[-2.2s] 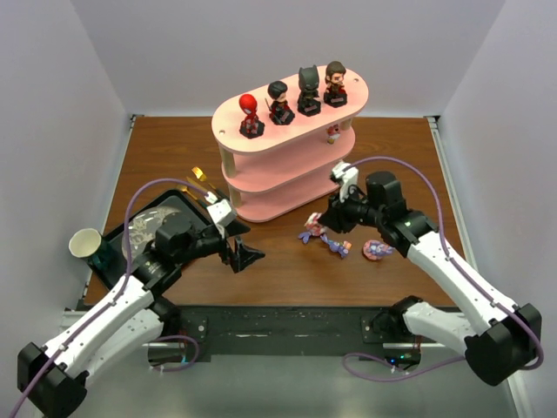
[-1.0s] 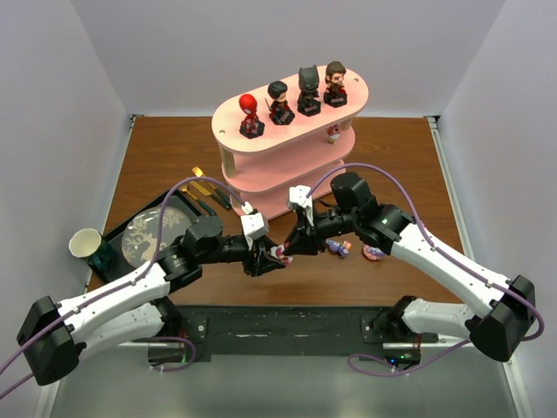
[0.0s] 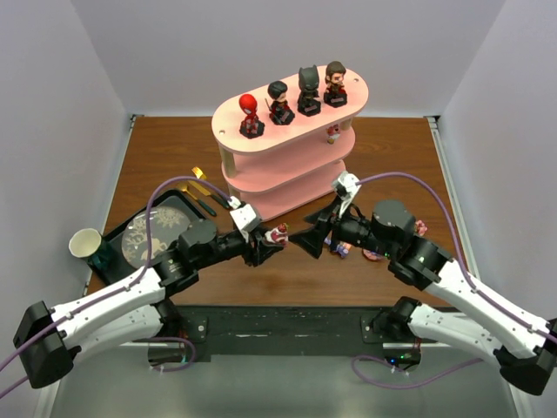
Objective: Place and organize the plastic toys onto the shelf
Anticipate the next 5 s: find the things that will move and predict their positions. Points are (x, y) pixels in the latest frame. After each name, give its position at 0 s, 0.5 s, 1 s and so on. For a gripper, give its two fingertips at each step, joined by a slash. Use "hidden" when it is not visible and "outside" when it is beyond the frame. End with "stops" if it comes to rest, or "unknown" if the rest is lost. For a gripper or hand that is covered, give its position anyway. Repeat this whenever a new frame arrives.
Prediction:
pink and white cake toy: (277, 235) (275, 228) (274, 226) (274, 228) (273, 230) (277, 230) (289, 206) (307, 164) (308, 157) hidden hidden
robot's left gripper: (275, 233)/(283, 245) (273, 227)/(282, 238) (272, 224)/(281, 234) (273, 226)/(282, 237) (273, 228)/(282, 239) (271, 229)/(281, 240) (250, 211)/(273, 229) (204, 198)/(232, 206) (199, 198)/(228, 206) stops
robot's right gripper: (289, 236)/(302, 219) (274, 239)/(293, 229) (275, 235)/(292, 227) (272, 228)/(290, 220) (269, 228)/(281, 224) (270, 229)/(281, 225) (299, 195)/(310, 191) (305, 160)/(316, 155) (301, 151)/(312, 146) (302, 146)/(313, 141) (304, 145)/(314, 139)

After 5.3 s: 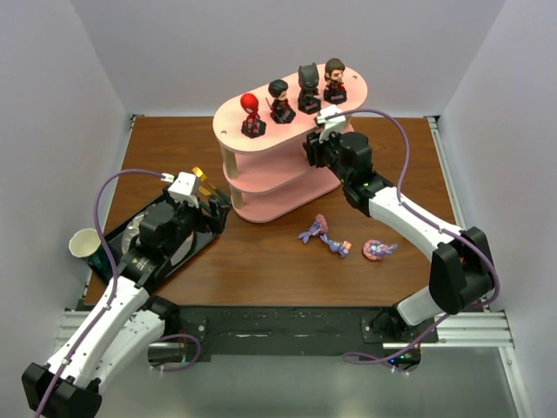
round strawberry tart toy: hidden hidden hidden hidden hidden hidden (415, 230) (415, 230) (415, 228) (413, 224) (373, 197)
robot's left gripper: (199, 198)/(228, 206) (199, 198)/(228, 206) (200, 198)/(228, 206) (199, 198)/(228, 206) (202, 199)/(230, 209) (206, 200)/(234, 213) (210, 203)/(237, 218) (212, 205)/(238, 220) (212, 205)/(239, 221) (213, 206)/(239, 221) (202, 204)/(230, 215)
robot's right gripper: (306, 143)/(316, 138) (306, 143)/(317, 138) (302, 145)/(322, 137) (314, 151)/(340, 141) (360, 190)/(392, 187) (395, 209)/(428, 222) (407, 230)/(432, 248) (407, 219)/(425, 233) (409, 225)/(419, 234) (414, 224)/(414, 224) (381, 198)/(382, 198)

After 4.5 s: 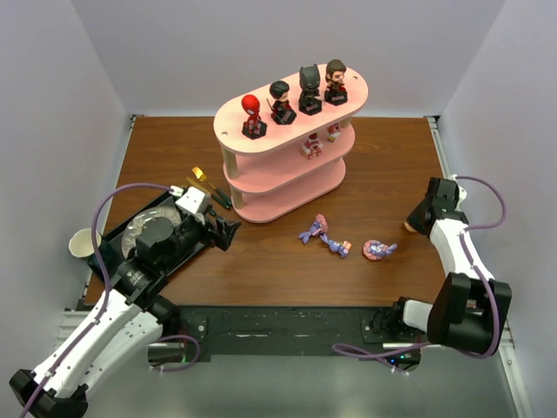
round strawberry tart toy: (413, 224) (370, 195) (320, 181) (285, 168) (281, 167) stops
robot's left gripper: (213, 206)/(240, 221) (200, 203)/(229, 214) (193, 203)/(223, 211) (193, 203)/(223, 211) (193, 203)/(223, 211) (194, 203)/(224, 211) (195, 203)/(224, 212) (195, 203)/(224, 212) (196, 203)/(225, 212) (203, 205)/(230, 215) (207, 208)/(234, 218)
robot's right gripper: (414, 224)/(414, 224) (379, 197)/(379, 197) (322, 194)/(322, 194) (294, 176)/(294, 176) (287, 170)/(288, 170) (286, 167)/(288, 166) (285, 168)/(288, 166) (285, 169)/(291, 166) (282, 179)/(303, 166) (321, 195)/(350, 185) (326, 228)/(349, 218)

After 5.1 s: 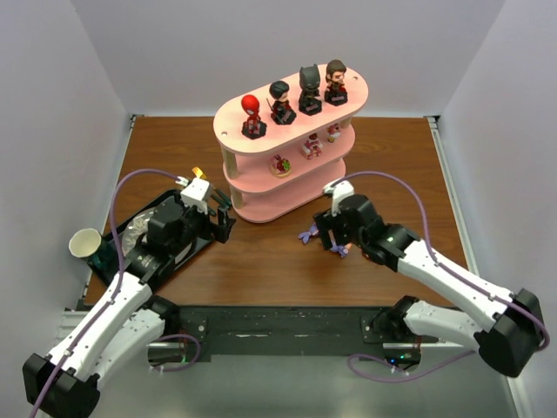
purple bunny on pink donut: hidden hidden hidden (376, 248) (366, 240) (343, 235) (315, 247) (290, 258) (286, 254) (284, 243) (282, 237)
robot's left gripper: (207, 208)/(234, 218) (201, 206)/(229, 215) (200, 205)/(229, 215) (200, 204)/(228, 214) (205, 205)/(232, 216) (235, 215)/(254, 234) (266, 232)/(279, 252) (282, 240)/(293, 258) (287, 254)/(293, 266) (285, 248)/(292, 259) (279, 241)/(290, 250)
robot's right gripper: (320, 234)/(343, 222) (321, 240)/(345, 229) (370, 246)/(394, 255) (389, 247)/(401, 256) (388, 243)/(388, 243) (342, 222)/(343, 222) (304, 237)/(304, 236) (294, 242)/(294, 241) (291, 240)/(291, 239) (290, 241)/(299, 222) (291, 235)/(310, 228)

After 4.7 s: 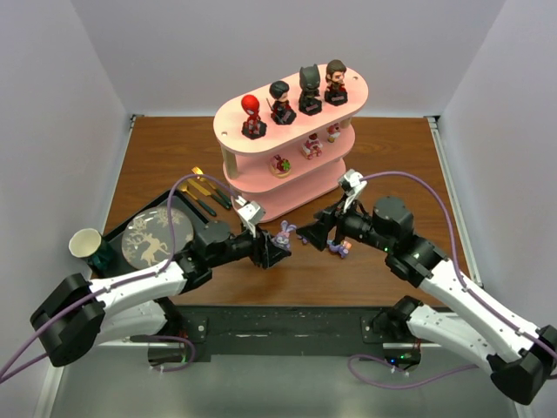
purple bunny on pink donut: (282, 238) (282, 237) (282, 237) (291, 232) (313, 217) (326, 201) (329, 186) (328, 178) (327, 177) stops
robot's left gripper: (280, 241)/(290, 251) (280, 242)/(291, 251) (280, 242)/(291, 251) (278, 243)/(290, 252) (265, 231)/(286, 243) (222, 205)/(248, 213) (191, 199)/(222, 206) stops
robot's right gripper: (297, 230)/(313, 216) (283, 237)/(303, 235) (275, 236)/(289, 236) (278, 237)/(286, 237) (307, 219)/(315, 218) (326, 196)/(334, 194) (326, 173)/(333, 171) (329, 170)/(336, 168) (327, 169)/(334, 168) (327, 165)/(334, 164) (328, 163)/(335, 161)

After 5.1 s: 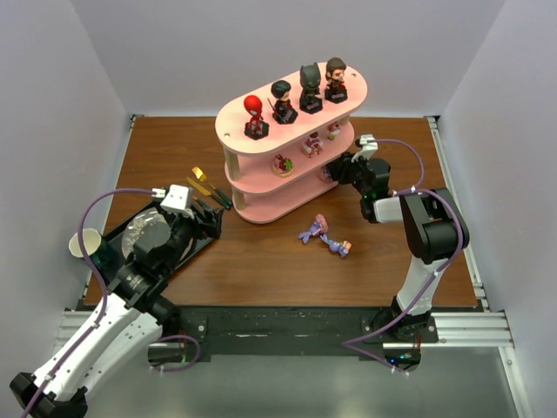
robot's right gripper: (328, 163)/(335, 161) (326, 164)/(337, 162) (328, 167)/(341, 167) (332, 174)/(345, 176) (329, 177)/(344, 180) (331, 172)/(347, 175) (338, 171)/(353, 175) (340, 169)/(355, 173) (343, 173)/(358, 178) (330, 201)/(347, 199) (317, 226)/(331, 224)

